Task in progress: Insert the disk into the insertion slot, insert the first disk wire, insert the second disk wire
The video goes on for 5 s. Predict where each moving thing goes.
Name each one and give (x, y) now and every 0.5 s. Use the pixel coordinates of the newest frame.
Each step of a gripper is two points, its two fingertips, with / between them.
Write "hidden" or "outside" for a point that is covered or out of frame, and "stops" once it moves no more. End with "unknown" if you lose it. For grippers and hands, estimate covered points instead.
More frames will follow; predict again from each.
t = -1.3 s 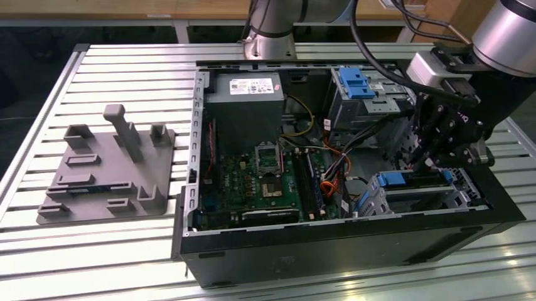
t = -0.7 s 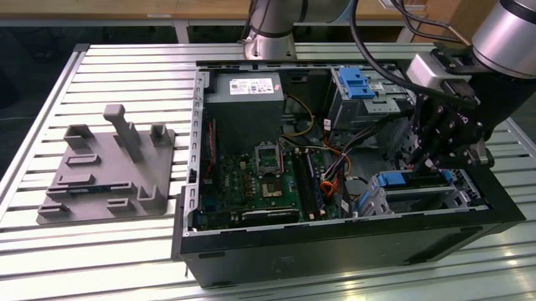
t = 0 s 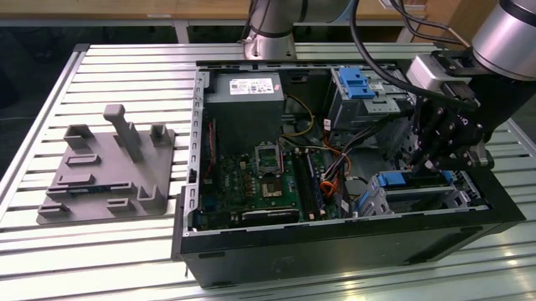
gripper: (414, 167)/(417, 173) (414, 168)/(417, 173) (413, 168)/(416, 174) (413, 169)/(416, 174) (413, 169)/(416, 175) (412, 170)/(416, 175) (412, 171)/(415, 176) (412, 171)/(415, 177) (411, 167)/(418, 180) (414, 160)/(424, 176) (420, 152)/(430, 169)

